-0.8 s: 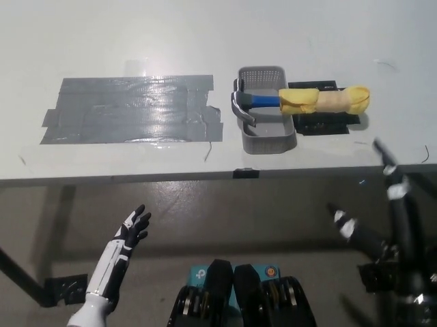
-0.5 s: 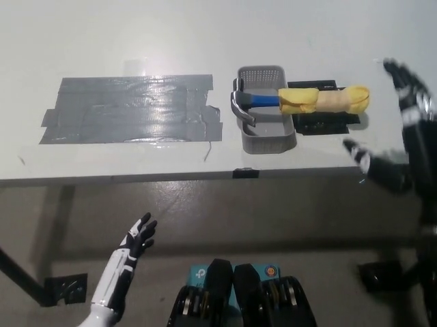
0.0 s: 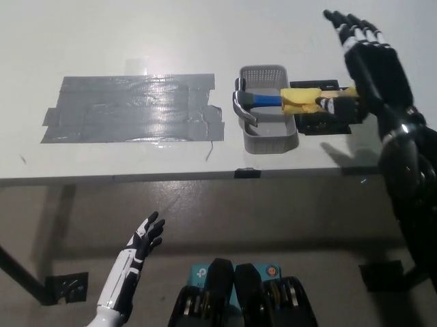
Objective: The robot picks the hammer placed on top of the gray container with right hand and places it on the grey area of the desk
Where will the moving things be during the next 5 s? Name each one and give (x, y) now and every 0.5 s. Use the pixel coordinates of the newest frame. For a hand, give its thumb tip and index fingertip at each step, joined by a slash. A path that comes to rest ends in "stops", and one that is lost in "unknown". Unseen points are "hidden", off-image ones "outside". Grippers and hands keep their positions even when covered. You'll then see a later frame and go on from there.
hammer with yellow-wrapped handle: (300, 102) (300, 102) (300, 102) (300, 102) (300, 102) (300, 102) (301, 100) (291, 73) (250, 13) (170, 46) (142, 95)
left robot hand: (137, 233)/(156, 212) (137, 234)/(157, 213) (137, 235)/(157, 215) (137, 235)/(157, 214) (137, 234)/(157, 213) (137, 231)/(158, 211) (137, 230)/(158, 210) (138, 226)/(158, 205) (138, 221)/(158, 201) (138, 219)/(159, 199) (139, 216)/(159, 195)
right robot hand: (317, 101)/(324, 12) (307, 116)/(314, 39) (300, 126)/(307, 56) (297, 121)/(303, 54) (291, 124)/(294, 63) (294, 121)/(298, 70) (300, 107)/(304, 86) (293, 79)/(292, 57) (256, 19)/(258, 3) (186, 52)/(176, 22) (157, 102)/(144, 77)

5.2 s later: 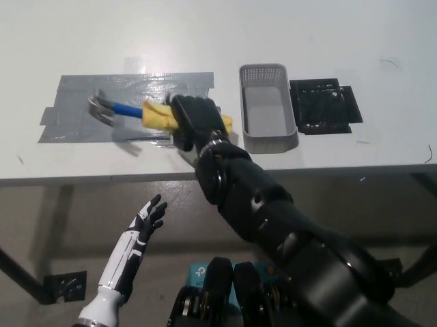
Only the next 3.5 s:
hammer with yellow-wrapped handle: (158, 117) (175, 128) (180, 131) stops
left robot hand: (139, 215)/(160, 195) (142, 212)/(163, 192) (144, 211)/(165, 191) (145, 207)/(166, 188) (146, 195)/(168, 177) (145, 194)/(166, 176) (132, 211)/(152, 192) (125, 225)/(144, 205)
right robot hand: (171, 124)/(166, 103) (170, 131)/(165, 90) (135, 100)/(130, 27) (130, 3)/(175, 0) (258, 8)/(320, 0) (339, 95)/(403, 22) (324, 204)/(367, 130) (316, 250)/(348, 180)

